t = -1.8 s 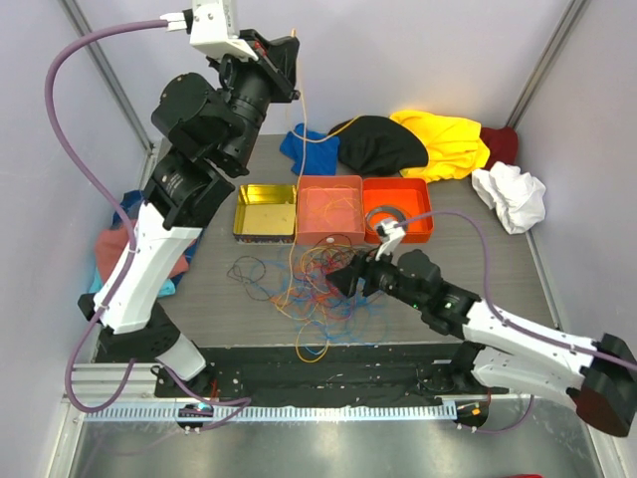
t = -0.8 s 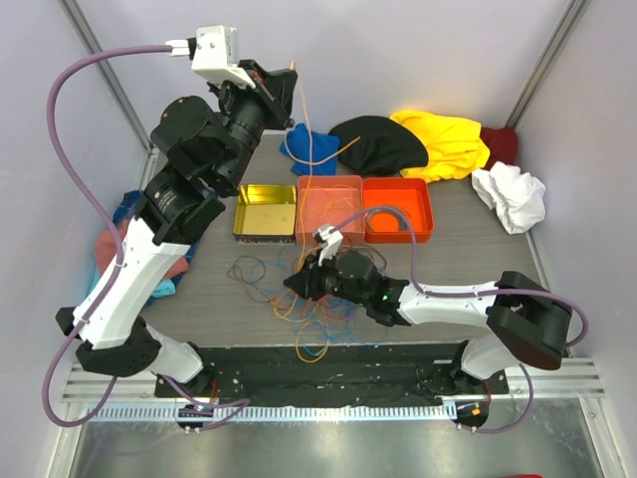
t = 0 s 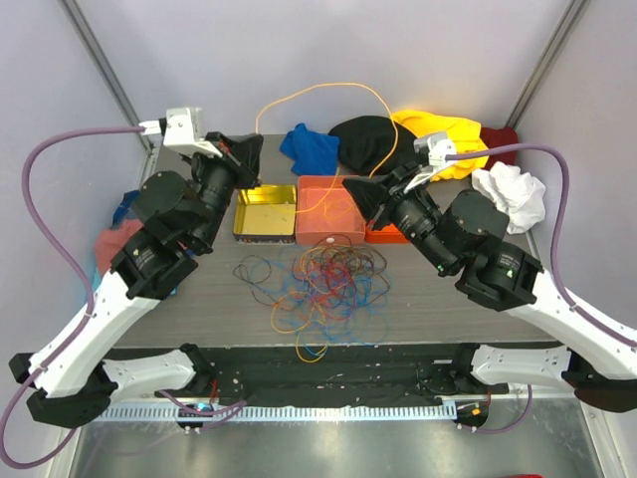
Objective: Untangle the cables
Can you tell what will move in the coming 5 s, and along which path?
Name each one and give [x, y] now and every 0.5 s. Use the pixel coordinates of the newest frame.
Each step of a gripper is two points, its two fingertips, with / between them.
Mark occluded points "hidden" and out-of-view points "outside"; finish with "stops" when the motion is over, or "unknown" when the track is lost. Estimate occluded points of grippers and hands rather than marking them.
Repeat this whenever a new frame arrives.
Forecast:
yellow cable: [336, 139] [329, 184] [327, 223] [328, 236] [331, 237] [335, 237] [335, 237] [339, 225] [336, 227] [340, 233] [343, 247]
robot's left gripper: [260, 135]/[261, 135] [296, 163]/[296, 163] [315, 206]/[320, 207] [320, 224]/[328, 229] [297, 239]/[309, 239] [290, 259]/[303, 258] [294, 255]/[294, 255] [318, 232]/[319, 232] [340, 251]/[341, 252] [339, 248]/[344, 251] [343, 247]/[345, 248]
robot's right gripper: [347, 178]/[348, 178] [347, 178]/[347, 178] [342, 182]/[342, 182] [336, 197]/[336, 197] [351, 208]/[352, 208] [354, 219]/[355, 219] [351, 226]/[352, 226] [341, 219]/[341, 219] [328, 214]/[328, 214] [327, 214]/[327, 214] [321, 223]/[321, 223]

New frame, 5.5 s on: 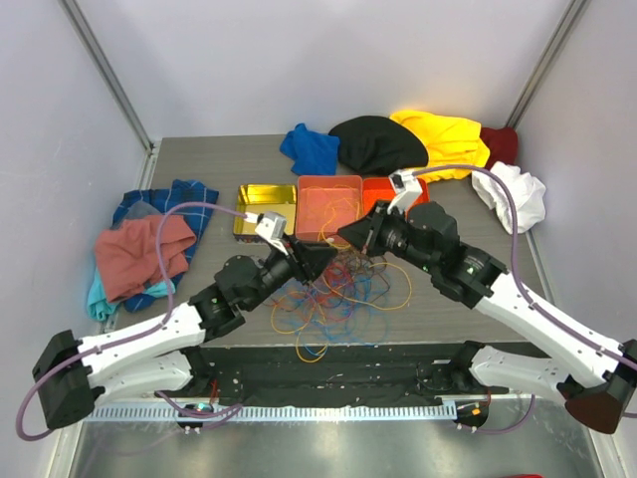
robot's left gripper: [329, 244]/[336, 249] [320, 269]/[335, 276] [319, 272]/[335, 277] [315, 277]/[331, 282] [315, 278]/[331, 283] [315, 278]/[331, 283] [315, 278]/[331, 282] [316, 278]/[331, 282] [314, 280]/[329, 284] stops
robot's right gripper: [342, 230]/[342, 230] [380, 268]/[380, 268] [378, 296]/[385, 297] [368, 300]/[380, 300] [357, 305]/[369, 303] [362, 301]/[373, 299] [361, 298]/[372, 296] [360, 295]/[368, 294] [363, 283]/[365, 283] [369, 248]/[371, 248] [386, 229]/[389, 228]

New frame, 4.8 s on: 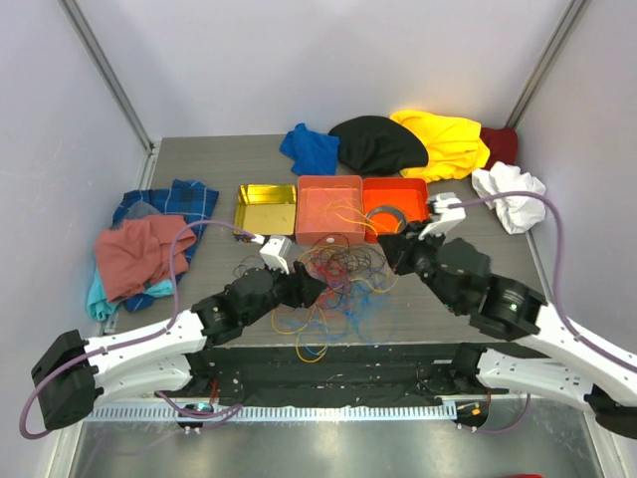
yellow cable: [359, 251] [368, 287] [372, 304] [372, 301] [370, 269] [361, 206] [355, 169] [354, 122] [344, 116] [330, 133] [334, 154]
long blue cable: [336, 313] [344, 321] [348, 327] [348, 327] [348, 325] [346, 321] [344, 319] [350, 324] stops
robot's left gripper: [310, 279]/[325, 283] [311, 279]/[326, 282] [314, 278]/[330, 282] [336, 277]/[352, 284] [348, 258]/[349, 258] [337, 129]/[338, 130] [338, 92]/[339, 92] [338, 43]/[339, 43] [330, 42]/[331, 42] [325, 68]/[325, 68] [331, 113]/[331, 113]
robot's right gripper: [380, 236]/[383, 235] [377, 239]/[377, 239] [375, 219]/[375, 219] [375, 217]/[376, 217] [379, 218]/[380, 218] [380, 198]/[380, 198] [371, 181]/[374, 181] [350, 209]/[377, 201] [364, 212]/[392, 206] [380, 216]/[409, 210] [385, 218]/[414, 212]

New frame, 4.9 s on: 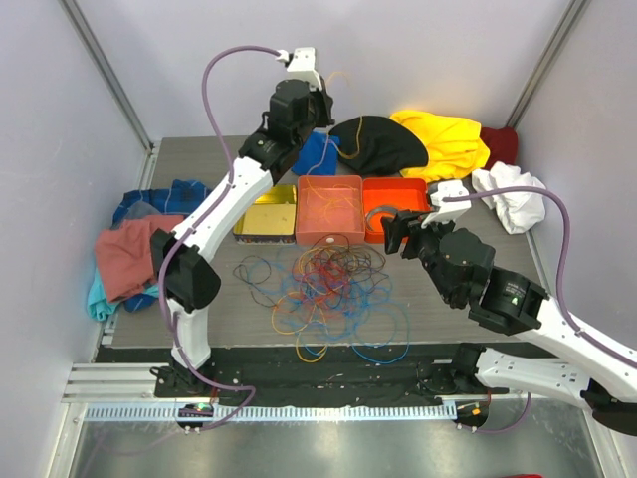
yellow cable: [333, 149] [331, 152] [325, 151] [330, 167] [336, 167] [344, 169] [345, 172] [338, 181] [334, 192] [335, 198] [336, 203]
robot's left gripper: [331, 99]/[331, 99] [322, 99]/[322, 99] [317, 118]/[317, 118] [318, 120]/[319, 120] [328, 121]/[328, 121] [336, 125]/[336, 125] [336, 126]/[336, 126] [323, 144]/[323, 144] [311, 169]/[312, 169] [310, 187]/[311, 187] [328, 209]/[328, 209]
robot's right gripper: [384, 217]/[413, 212] [386, 221]/[415, 215] [385, 223]/[414, 217] [387, 225]/[416, 219] [389, 224]/[418, 219] [389, 225]/[417, 219] [388, 229]/[417, 223] [392, 229]/[421, 224] [395, 231]/[424, 226] stops

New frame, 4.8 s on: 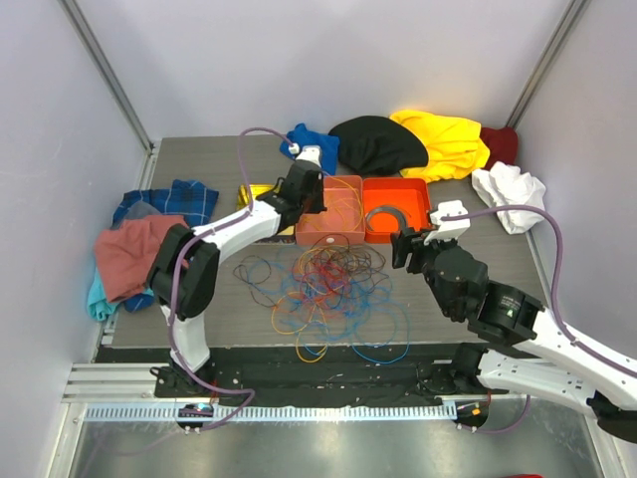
robot's left gripper: [321, 201]/[322, 201] [329, 212]/[330, 212] [310, 195]/[340, 197] [292, 199]/[324, 201] [280, 263]/[314, 262] [284, 294]/[303, 294] [313, 299]/[328, 303] [362, 307]/[375, 315] [361, 299]/[375, 307] [361, 303]/[364, 305] [357, 277]/[357, 277]
robot's right gripper: [393, 234]/[422, 229] [392, 235]/[420, 230] [390, 236]/[418, 231] [390, 236]/[418, 231] [386, 248]/[413, 244] [369, 265]/[393, 261] [373, 273]/[396, 271] [391, 253]/[415, 255] [401, 253]/[425, 255] stops

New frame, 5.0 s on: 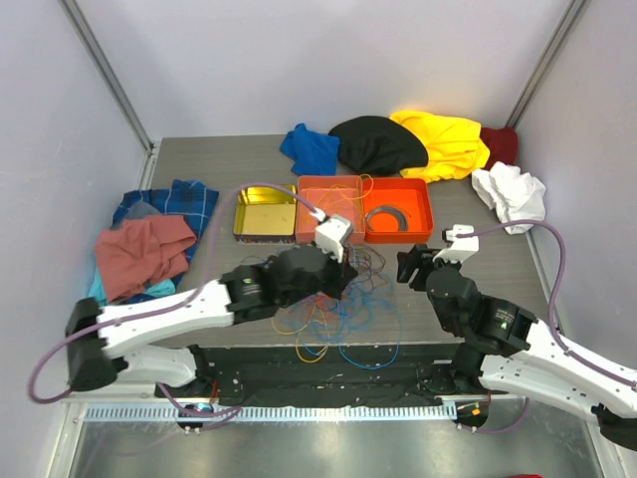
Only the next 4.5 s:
thin blue cable: [350, 297] [292, 232] [289, 209] [249, 191] [266, 185] [262, 202] [268, 213] [266, 212] [271, 213] [274, 214]
robot's left gripper: [356, 271]/[357, 271] [296, 180]/[296, 180] [269, 141]/[269, 141] [250, 124]/[250, 124] [249, 119]/[249, 119] [253, 134]/[253, 134] [267, 188]/[267, 188] [260, 170]/[260, 170] [255, 186]/[255, 186] [278, 193]/[278, 193]
robot's right gripper: [400, 253]/[424, 255] [387, 251]/[411, 251] [376, 253]/[399, 251] [385, 250]/[409, 248] stops

